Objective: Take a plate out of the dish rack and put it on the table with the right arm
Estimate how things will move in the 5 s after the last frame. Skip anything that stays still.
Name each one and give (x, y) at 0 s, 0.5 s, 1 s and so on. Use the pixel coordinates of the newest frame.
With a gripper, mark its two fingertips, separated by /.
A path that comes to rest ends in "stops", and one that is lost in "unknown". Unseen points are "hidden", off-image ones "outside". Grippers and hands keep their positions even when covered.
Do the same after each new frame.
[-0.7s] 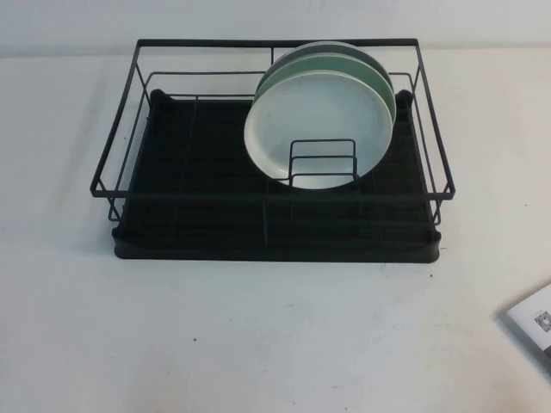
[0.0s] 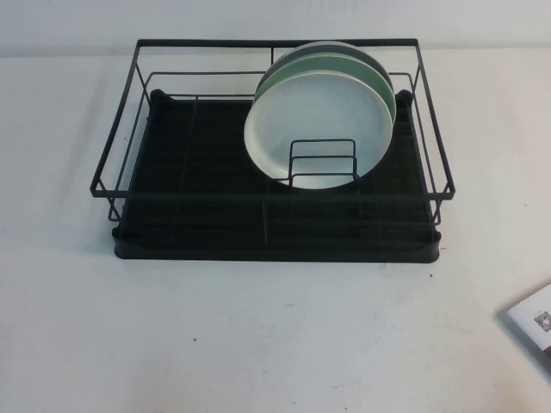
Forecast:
white plate: (318, 130) (318, 130) (318, 130) (318, 130) (318, 130) (318, 130) (318, 130) (317, 129) (316, 127) (349, 79) (409, 43)
robot's right gripper: outside outside outside outside (493, 110)/(493, 110) (371, 73)/(379, 61) (343, 86)/(352, 65) (344, 95)/(352, 75) (345, 90)/(349, 81) outside outside

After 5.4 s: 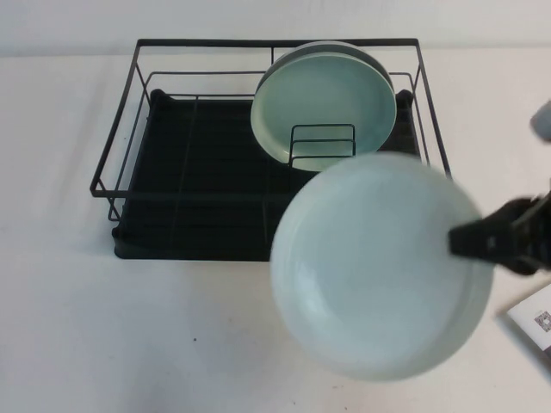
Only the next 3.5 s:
white plate: (382, 266) (346, 309) (343, 326) (339, 328) stops
robot's right gripper: (458, 237)/(464, 236) (408, 297)/(413, 299) (399, 315)/(413, 321) (416, 297)/(443, 302) (496, 289)/(496, 289) outside outside outside

